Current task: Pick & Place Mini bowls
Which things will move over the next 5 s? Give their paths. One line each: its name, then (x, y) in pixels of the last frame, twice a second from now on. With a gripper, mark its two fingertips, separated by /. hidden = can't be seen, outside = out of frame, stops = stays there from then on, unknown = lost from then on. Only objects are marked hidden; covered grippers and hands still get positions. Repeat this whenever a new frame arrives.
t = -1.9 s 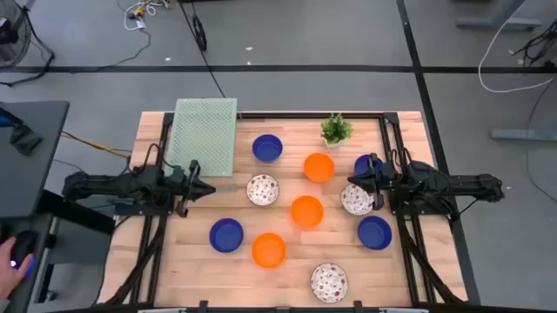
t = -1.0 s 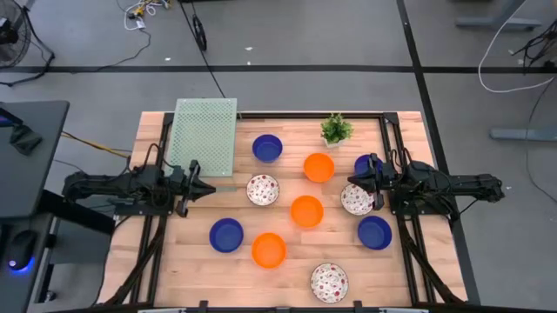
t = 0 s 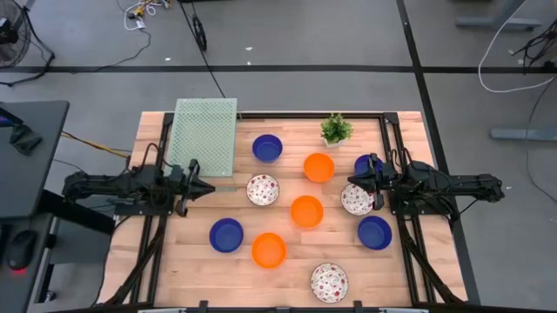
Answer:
robot's left gripper: (215, 188)/(215, 190) (215, 199)/(215, 199) (247, 230)/(247, 230) (233, 258)/(236, 263) (224, 253)/(228, 266) (229, 249)/(231, 258) (232, 247)/(234, 254) (233, 247)/(235, 254) (231, 247)/(234, 254) (232, 249)/(233, 252) (239, 244)/(239, 244)

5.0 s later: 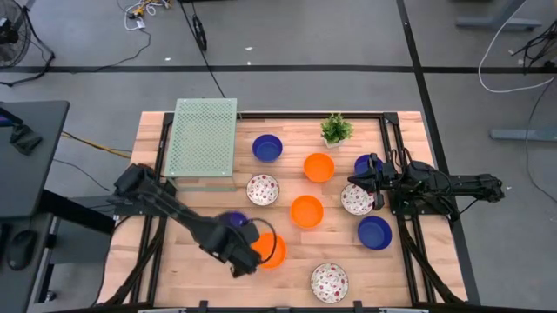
blue bowl: (231, 228) (234, 132) (193, 110) stops
robot's left gripper: (239, 244)/(239, 244) (241, 151)/(242, 152) (208, 121)/(209, 121) (203, 118)/(204, 119) (203, 115)/(204, 115) (205, 116)/(205, 116) (200, 115)/(205, 118) (202, 121)/(211, 126) (252, 168)/(257, 179) (266, 200)/(267, 210) (266, 197)/(267, 206)

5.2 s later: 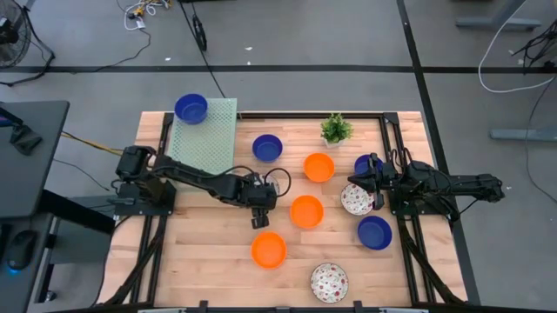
white floral bowl: (263, 190) (263, 190) (267, 190) (281, 193) (256, 168) (221, 146) (198, 142) (191, 146) (191, 148) (190, 148) (185, 147)
robot's left gripper: (266, 198)/(268, 207) (267, 200)/(268, 208) (270, 206)/(270, 207) (284, 210)/(284, 210) (262, 185)/(263, 185) (231, 157)/(231, 157) (209, 150)/(209, 150) (204, 154)/(204, 154) (204, 156)/(204, 156) (204, 156)/(204, 156) (196, 157)/(196, 157)

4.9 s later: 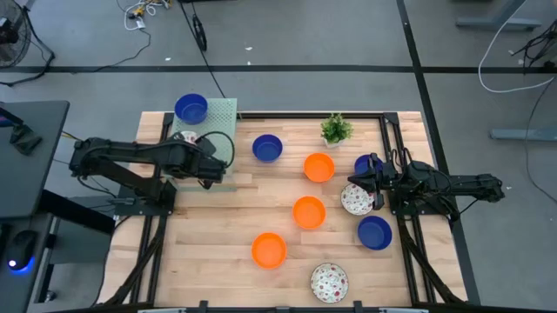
orange bowl: (308, 212) (308, 212) (308, 212) (308, 212) (308, 212) (308, 212) (308, 212) (307, 211) (305, 209) (302, 205) (296, 187)
robot's left gripper: (197, 156)/(197, 156) (195, 162)/(196, 163) (193, 160)/(198, 166) (191, 159)/(199, 167) (189, 158)/(199, 168) (216, 152)/(226, 163) (281, 187)/(285, 202) (304, 216)/(304, 230) (303, 220)/(303, 228) (304, 224)/(304, 225) (301, 208)/(301, 208)

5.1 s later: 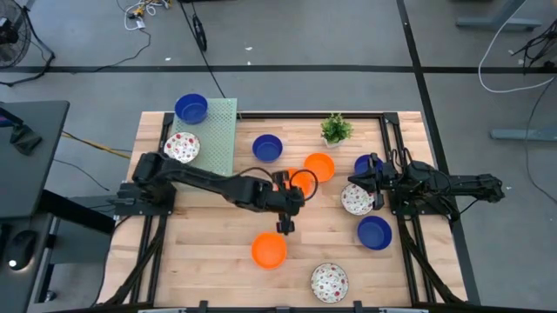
orange bowl: (295, 183) (247, 136) (238, 126) (231, 121) (225, 128) (220, 133) (218, 132) stops
robot's left gripper: (298, 200)/(298, 201) (258, 152)/(258, 153) (248, 138)/(248, 138) (246, 134)/(247, 134) (233, 140)/(233, 140) (236, 142)/(236, 143) (233, 137)/(234, 138) (229, 137)/(231, 138) (225, 132)/(232, 137) (253, 136)/(257, 141) (282, 204)/(284, 208)

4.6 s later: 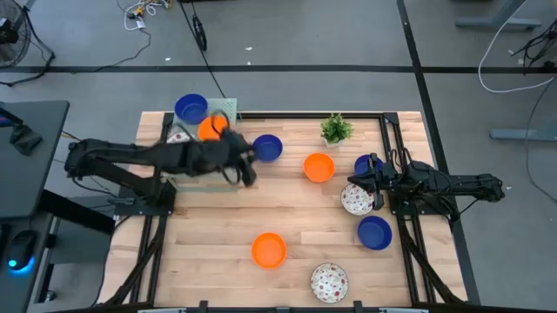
robot's left gripper: (262, 147)/(265, 153) (288, 217)/(289, 221) (309, 252)/(308, 258) (306, 273)/(297, 283) (312, 281)/(304, 290) (309, 244)/(308, 254) (273, 222)/(273, 223) (266, 219)/(266, 220) stops
robot's right gripper: (348, 179)/(348, 179) (348, 179)/(348, 179) (348, 179)/(348, 179) (348, 179)/(348, 179) (348, 179)/(348, 179) (348, 179)/(348, 179) (353, 173)/(353, 173) (353, 205)/(353, 204) (343, 246)/(340, 243) (343, 276)/(336, 266) (326, 270)/(322, 259)

